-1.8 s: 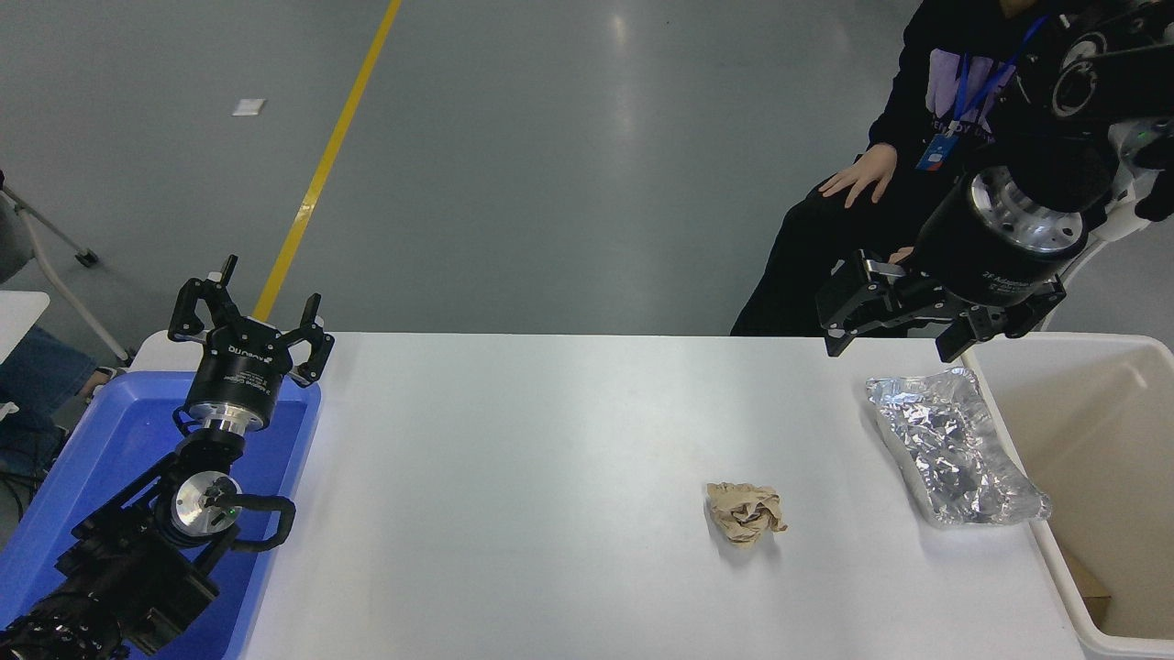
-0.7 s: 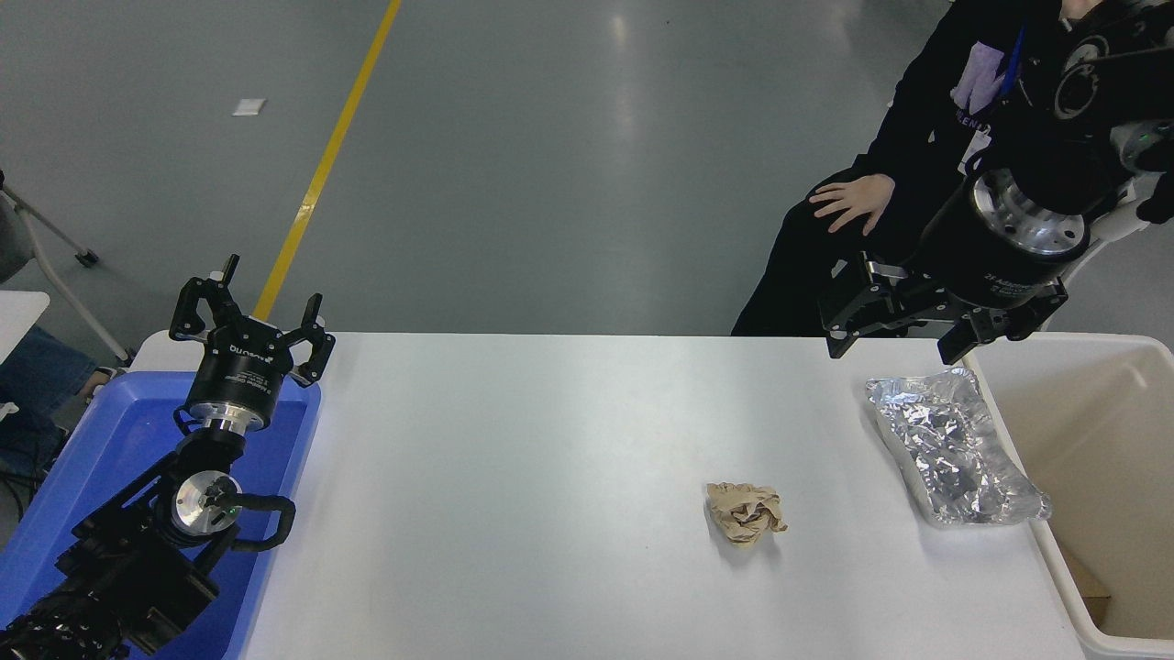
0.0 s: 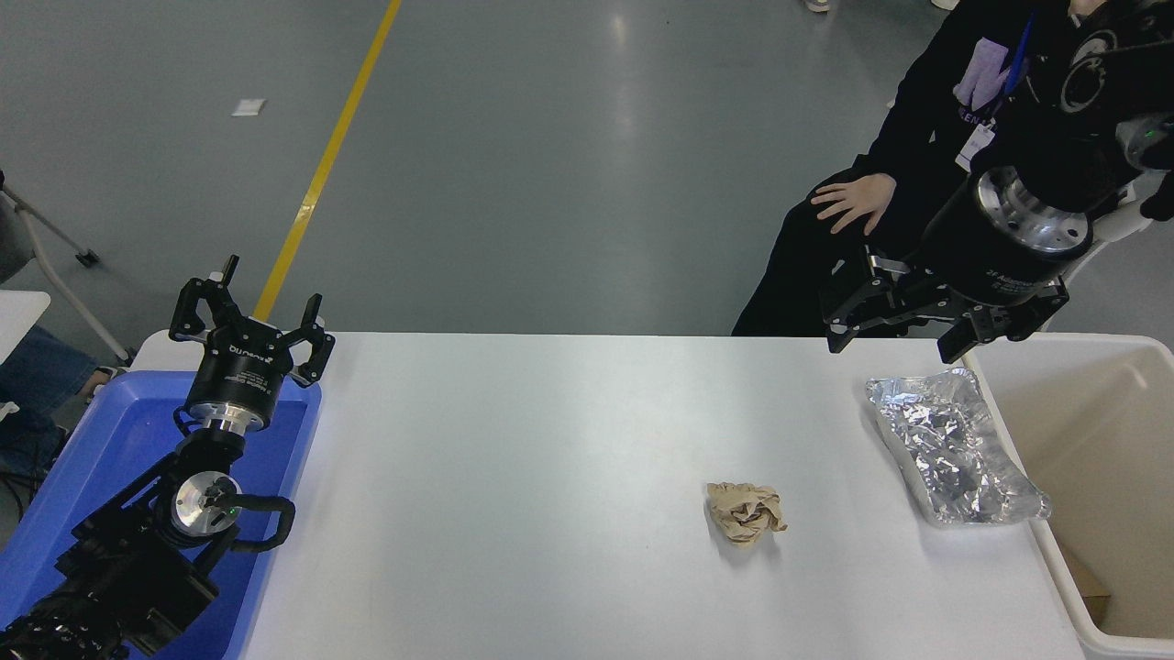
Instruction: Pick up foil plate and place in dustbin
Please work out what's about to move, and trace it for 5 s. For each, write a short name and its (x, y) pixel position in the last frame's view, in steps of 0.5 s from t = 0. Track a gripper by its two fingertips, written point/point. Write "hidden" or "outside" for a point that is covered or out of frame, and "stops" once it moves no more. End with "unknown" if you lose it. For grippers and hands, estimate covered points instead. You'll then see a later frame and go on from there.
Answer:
robot's right gripper: (842, 338)/(946, 350) (955, 321)/(1052, 321) (1002, 370)/(1091, 374) (1006, 430)/(1089, 442) (985, 439)/(1065, 453) (987, 445)/(1067, 453) (967, 441)/(1036, 453) (976, 452)/(1046, 467) (989, 460)/(1038, 473) (993, 462)/(1039, 476) (1003, 473)/(1021, 479)

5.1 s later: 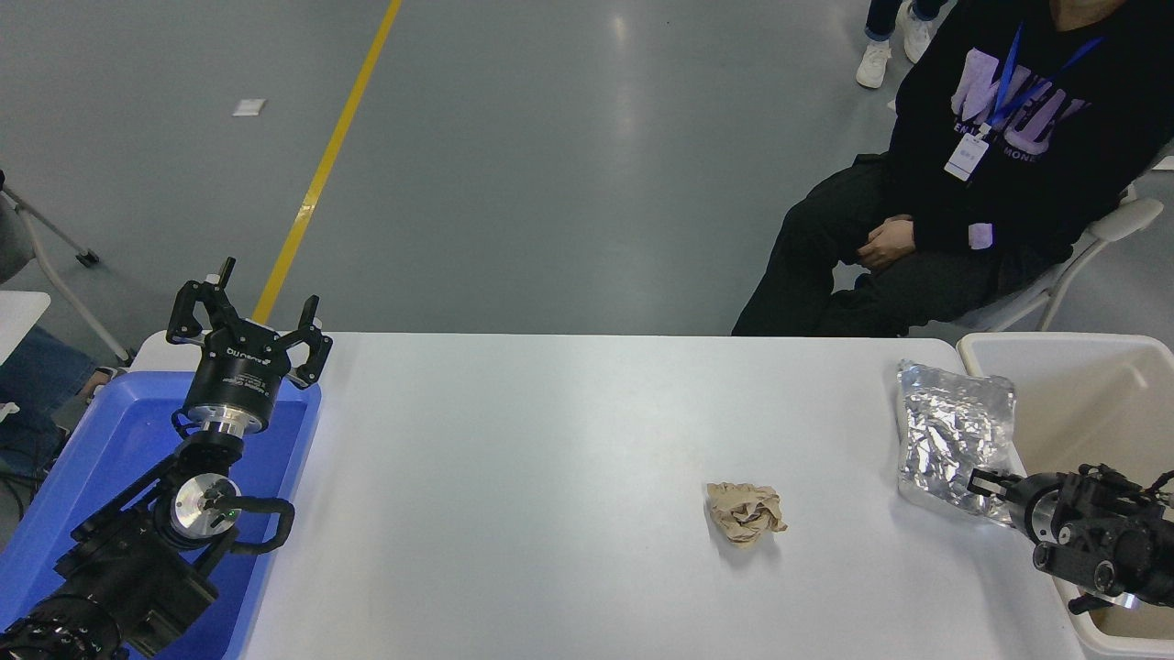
silver foil plate: (956, 438) (969, 432) (965, 425) (955, 406) (994, 324) (1052, 236) (1145, 226) (1169, 365) (1159, 434) (1141, 451) (1143, 451)
robot's right gripper: (1004, 476)/(1020, 482) (1008, 487)/(1008, 487) (989, 491)/(989, 491) (991, 472)/(991, 472) (1047, 373)/(1047, 373) (1129, 277)/(1129, 277) outside outside outside outside outside

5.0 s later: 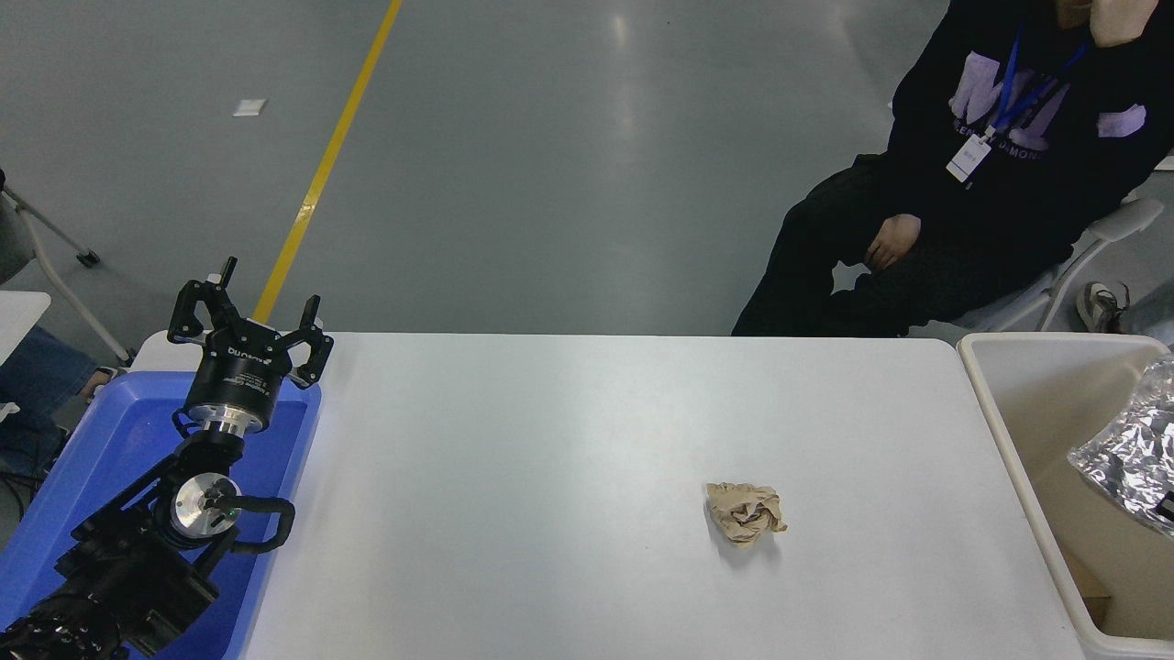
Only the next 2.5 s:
robot's right gripper: outside outside outside (1150, 463)/outside (971, 245)/(1070, 276) (789, 255)/(890, 255)

